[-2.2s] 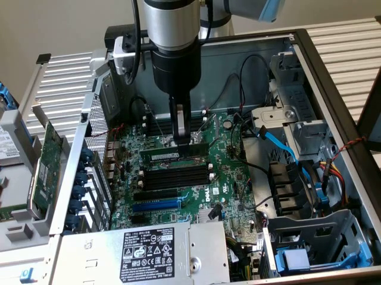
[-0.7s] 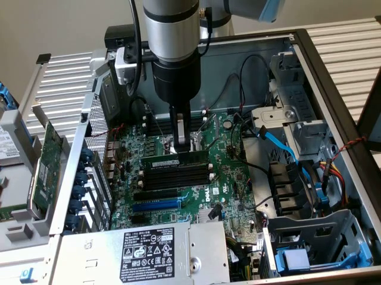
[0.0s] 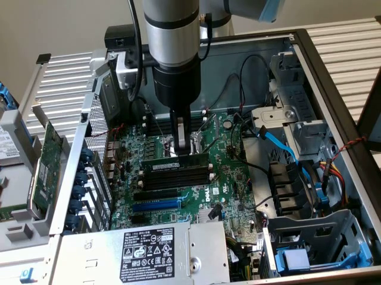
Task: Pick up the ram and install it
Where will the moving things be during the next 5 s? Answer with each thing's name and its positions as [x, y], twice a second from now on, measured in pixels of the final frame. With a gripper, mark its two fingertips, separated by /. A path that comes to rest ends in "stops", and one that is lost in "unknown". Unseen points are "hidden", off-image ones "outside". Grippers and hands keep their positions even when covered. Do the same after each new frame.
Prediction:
black robot gripper: [184, 165]/[183, 162] [184, 166]/[183, 163] [184, 168]/[184, 165] [185, 169]/[184, 166] [185, 170]/[184, 167] [185, 171]/[184, 168] stops

